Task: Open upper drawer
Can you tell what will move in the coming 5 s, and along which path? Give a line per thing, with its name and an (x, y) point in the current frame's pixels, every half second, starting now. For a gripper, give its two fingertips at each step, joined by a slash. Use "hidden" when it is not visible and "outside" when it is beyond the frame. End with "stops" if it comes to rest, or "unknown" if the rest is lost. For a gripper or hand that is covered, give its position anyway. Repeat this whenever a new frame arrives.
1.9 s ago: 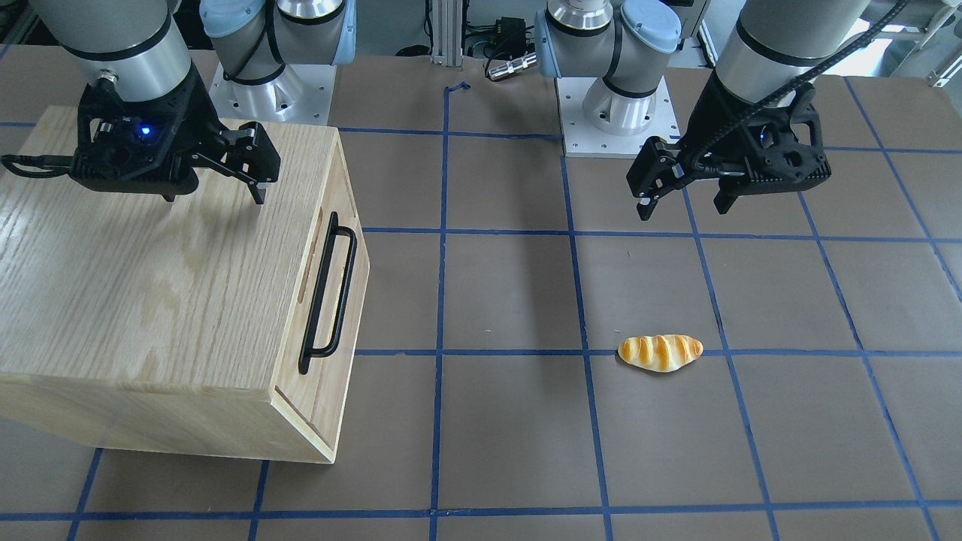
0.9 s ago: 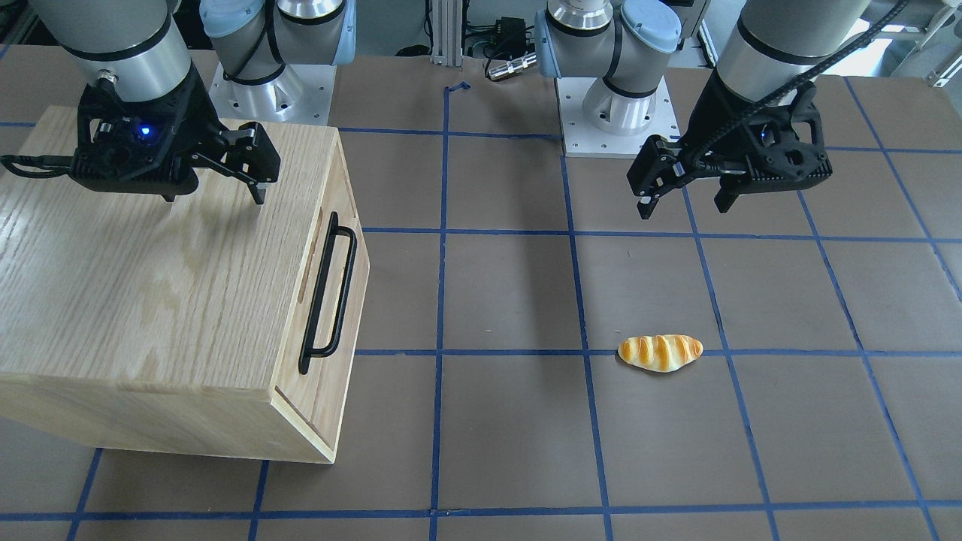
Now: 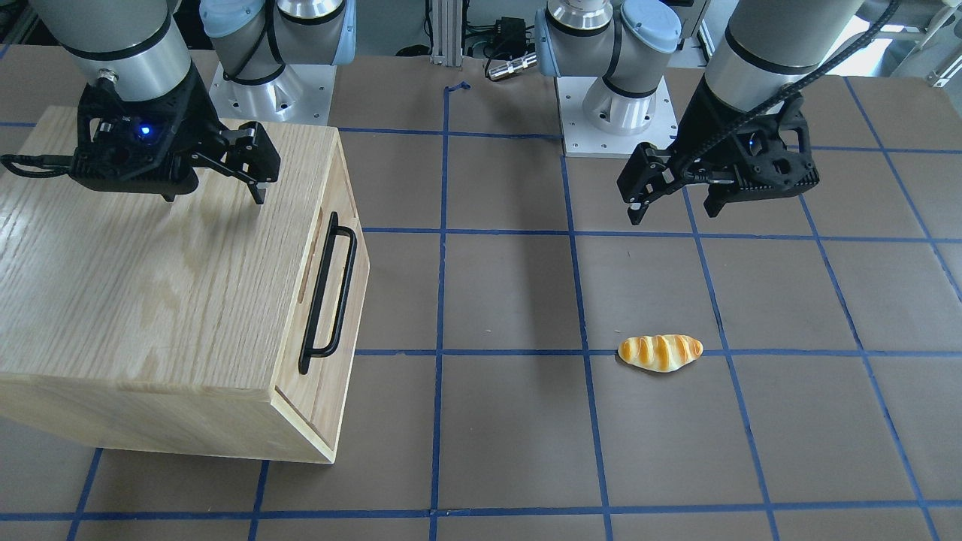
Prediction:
robot's left gripper: (705, 212)/(635, 220) (646, 227)/(577, 235) (557, 248)/(486, 252) (490, 265)/(418, 264) (449, 277)/(377, 274) (423, 281)/(352, 273) (414, 284)/(344, 274) (409, 283)/(339, 272) (408, 285)/(339, 275) (407, 289)/(338, 279) (420, 299)/(351, 289)

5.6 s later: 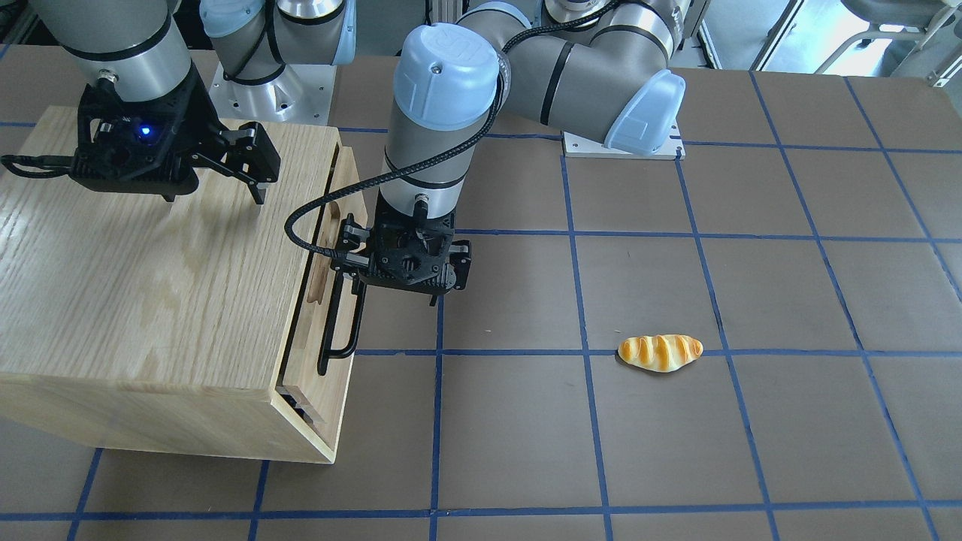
wooden drawer with black handle: (228, 283) (234, 284) (247, 284) (261, 284) (274, 285) (290, 286) (312, 287) (330, 287) (344, 288) (358, 288) (368, 289)
robot's left gripper: (430, 299)/(360, 289) (436, 300)/(366, 291) (448, 303)/(378, 293) (461, 310)/(391, 300) (473, 316)/(403, 306) (490, 324)/(420, 314) (508, 331)/(438, 321) (529, 333)/(459, 324) (543, 338)/(473, 329) (561, 340)/(490, 330) (569, 340)/(498, 328)

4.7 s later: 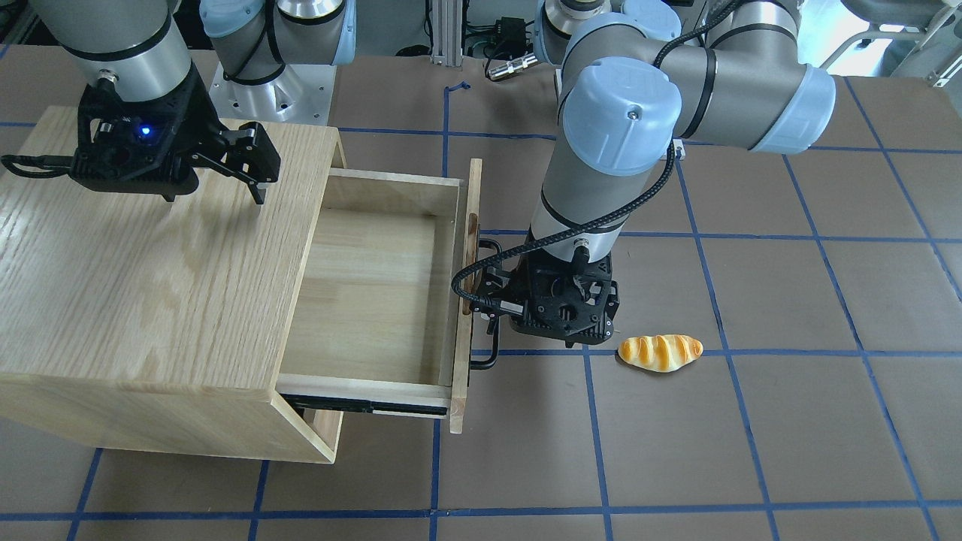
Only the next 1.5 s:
robot's left gripper: (565, 340)/(494, 328) (577, 341)/(506, 329) (590, 321)/(518, 310) (664, 272)/(587, 267)

